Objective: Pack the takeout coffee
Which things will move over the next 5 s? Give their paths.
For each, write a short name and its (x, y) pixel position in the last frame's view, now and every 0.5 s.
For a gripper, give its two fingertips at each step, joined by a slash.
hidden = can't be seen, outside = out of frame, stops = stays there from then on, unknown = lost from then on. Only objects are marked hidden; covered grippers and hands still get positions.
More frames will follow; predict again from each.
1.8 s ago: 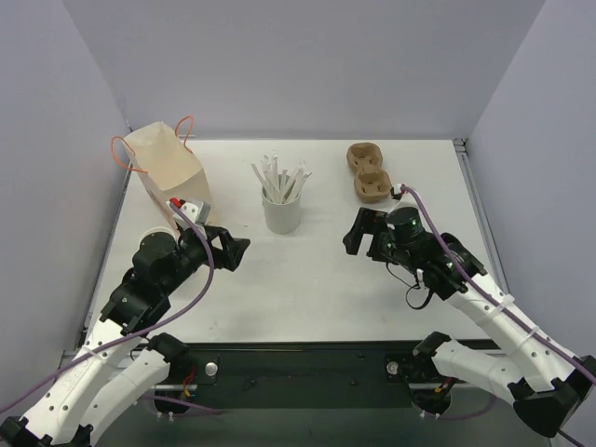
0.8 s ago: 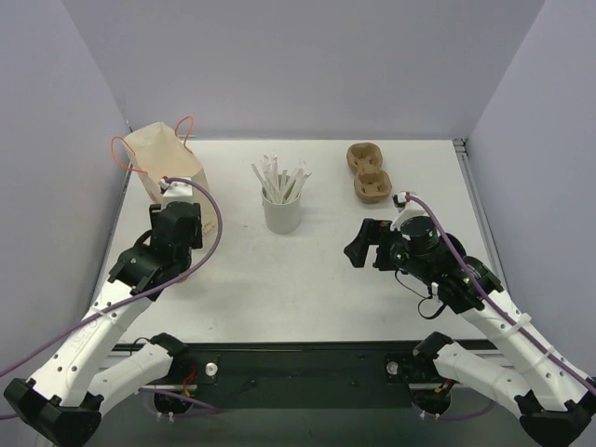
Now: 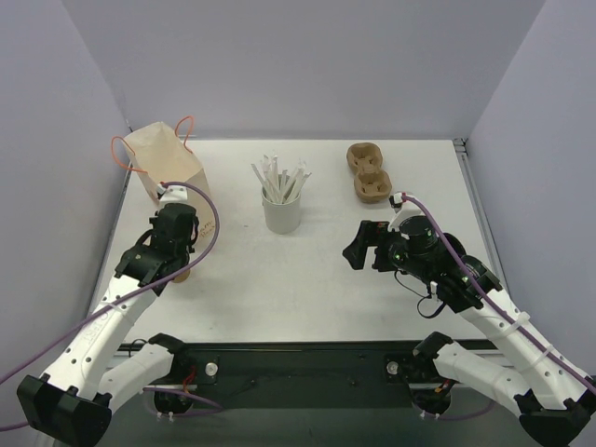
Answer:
brown paper cup: hidden hidden hidden hidden (230, 230) (271, 253) (291, 264) (296, 266) stops
robot's left gripper: (170, 238)/(176, 238) (174, 239)/(174, 239) (169, 235)/(169, 235) (159, 215)/(159, 215) (199, 207)/(199, 207) (279, 244)/(279, 244) (300, 257)/(306, 260) (289, 238)/(317, 255) (244, 243)/(273, 265) stops
robot's right gripper: (345, 251)/(374, 250) (346, 252)/(374, 250) (347, 253)/(376, 251) (348, 253)/(376, 251) (353, 251)/(381, 249) (365, 248)/(395, 249) (376, 250)/(407, 252) (384, 244)/(416, 248) (430, 230)/(447, 235) (437, 238)/(447, 242) (438, 241)/(444, 243)

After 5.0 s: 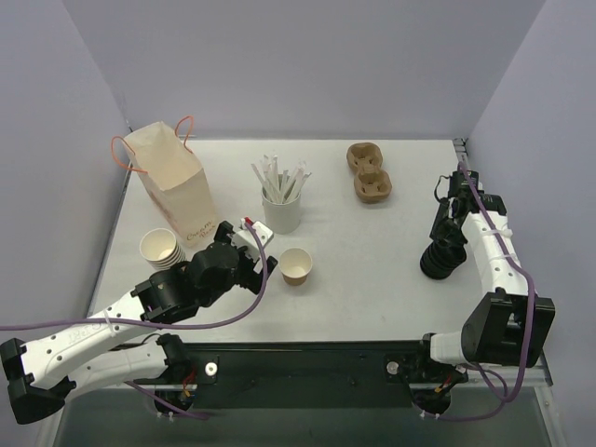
black cup lid: (449, 249) (449, 249) (449, 249) (433, 235) (378, 225) (325, 226) (312, 230) (310, 232) (309, 234) (309, 234) hidden
robot's left gripper: (239, 242)/(269, 265) (239, 242)/(269, 265) (239, 242)/(268, 264) (238, 243)/(266, 263) (258, 244)/(280, 260) (297, 243)/(309, 268) (302, 244)/(311, 267) (301, 245)/(308, 264) (302, 245)/(308, 260) (297, 240)/(305, 258) (305, 248)/(308, 254)
robot's right gripper: (438, 241)/(444, 243) (438, 241)/(443, 243) (439, 242)/(442, 242) (441, 230)/(444, 230) (369, 214)/(370, 215) (324, 220)/(325, 221) (315, 221)/(315, 222) (313, 225)/(313, 226) stops

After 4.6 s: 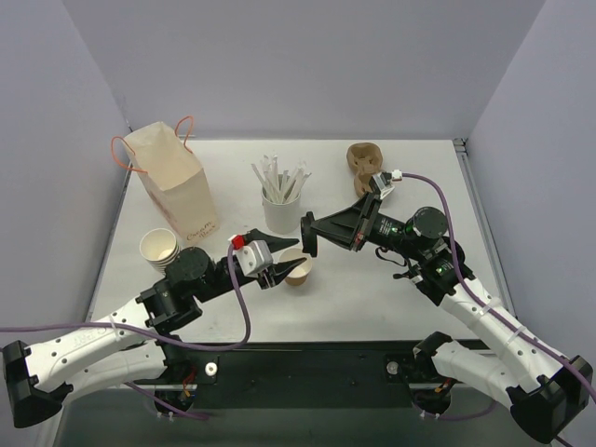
black cup lid: (309, 234) hidden hidden hidden (293, 262) (294, 265) (298, 262) stops
robot's left gripper: (298, 240)/(306, 258) (306, 250)/(307, 253) (290, 250)/(292, 252) (287, 246)/(289, 247) (297, 262)/(299, 263) (299, 268)/(301, 269) (302, 266)/(304, 267) (305, 262)/(307, 263) (306, 261)/(311, 264) (303, 255)/(314, 260) (274, 243)/(286, 245)
robot's right gripper: (311, 226)/(311, 227) (310, 229)/(310, 230) (322, 224)/(328, 234) (350, 237)/(371, 245) (359, 244)/(383, 250) (360, 245)/(385, 250) (361, 246)/(385, 251) (361, 246)/(386, 251) (363, 247)/(388, 251) (361, 248)/(387, 253) (324, 250)/(346, 253)

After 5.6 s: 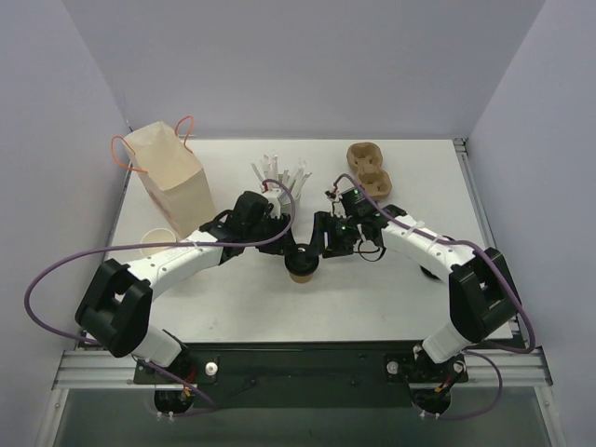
black cup lid: (302, 260) (302, 260) (301, 261) (301, 263) (301, 264) (301, 265) (301, 265) (301, 266) (299, 270) stops
robot's left gripper: (285, 247)/(298, 250) (290, 247)/(301, 248) (288, 249)/(302, 251) (288, 252)/(301, 254) (287, 253)/(301, 255) (287, 253)/(301, 255) (289, 254)/(302, 256) (291, 255)/(303, 256) (283, 257)/(300, 259) (273, 260)/(288, 262) (274, 267)/(287, 268)
robot's right gripper: (308, 255)/(321, 256) (308, 255)/(315, 255) (309, 256)/(315, 256) (308, 258)/(316, 259) (313, 254)/(323, 255) (318, 265)/(324, 266) (317, 266)/(321, 267) (318, 266)/(322, 267) (322, 255)/(331, 256) (312, 261)/(322, 262) (307, 269)/(315, 269)

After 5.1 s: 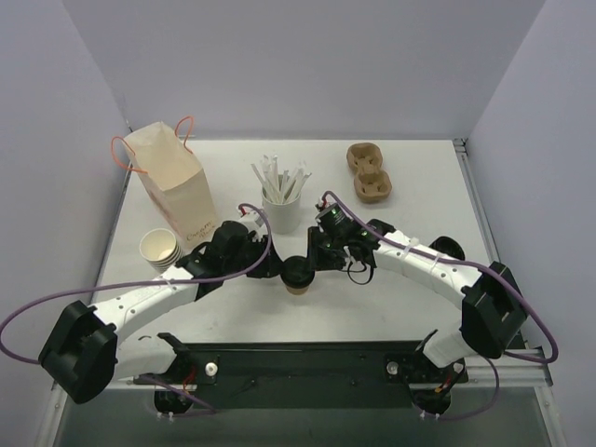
brown paper cup: (297, 276) (297, 275) (297, 275) (302, 275) (335, 261) (370, 246) (392, 237) stops
black cup lid: (297, 271) (297, 270) (297, 270) (303, 270) (337, 255) (372, 240) (394, 230) stops
paper bag with orange handles: (172, 183) (172, 183) (172, 183) (172, 183) (172, 183) (172, 183) (172, 183) (172, 183) (172, 183) (172, 183) (187, 193)
robot's left gripper: (275, 267)/(286, 268) (278, 268)/(286, 268) (275, 267)/(286, 266) (257, 253)/(274, 255) (235, 256)/(254, 263) (230, 254)/(249, 262) (216, 249)/(237, 254) (179, 173)/(206, 172) (176, 167)/(202, 171) (183, 171)/(203, 174) (197, 182)/(197, 182)
robot's right gripper: (307, 269)/(314, 269) (308, 267)/(313, 267) (308, 267)/(311, 267) (315, 267)/(317, 267) (352, 246)/(353, 246) (409, 228)/(409, 228) (404, 225)/(413, 229) (395, 214)/(412, 220) (379, 224)/(396, 228) stops

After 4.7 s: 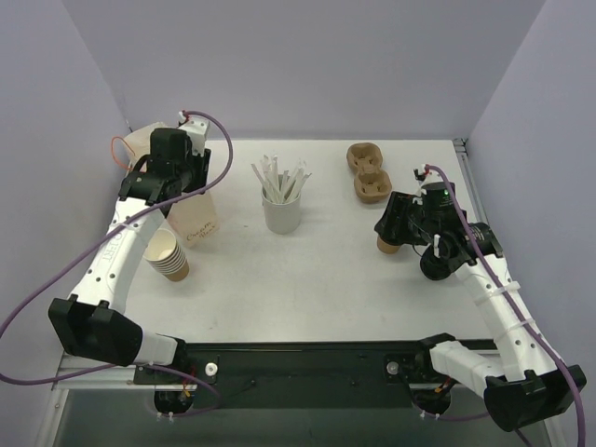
paper bag with orange handles: (172, 183) (195, 198) (225, 214) (266, 262) (286, 285) (296, 283) (297, 267) (295, 261) stops
robot's left gripper: (187, 177)/(203, 180) (198, 181)/(198, 181) (212, 182)/(212, 182) (248, 227)/(248, 227) (285, 264)/(285, 264) (294, 289)/(293, 290) (282, 278)/(282, 295) (250, 231)/(263, 246) (222, 239)/(241, 248) (224, 246)/(243, 256) (220, 248)/(239, 257)
robot's right gripper: (378, 228)/(395, 231) (378, 228)/(396, 231) (379, 232)/(396, 234) (380, 235)/(397, 237) (368, 232)/(383, 232) (330, 212)/(347, 208) (321, 216)/(338, 210) (326, 215)/(338, 212) (331, 220)/(345, 220) (372, 160)/(390, 163) (366, 155)/(382, 158)

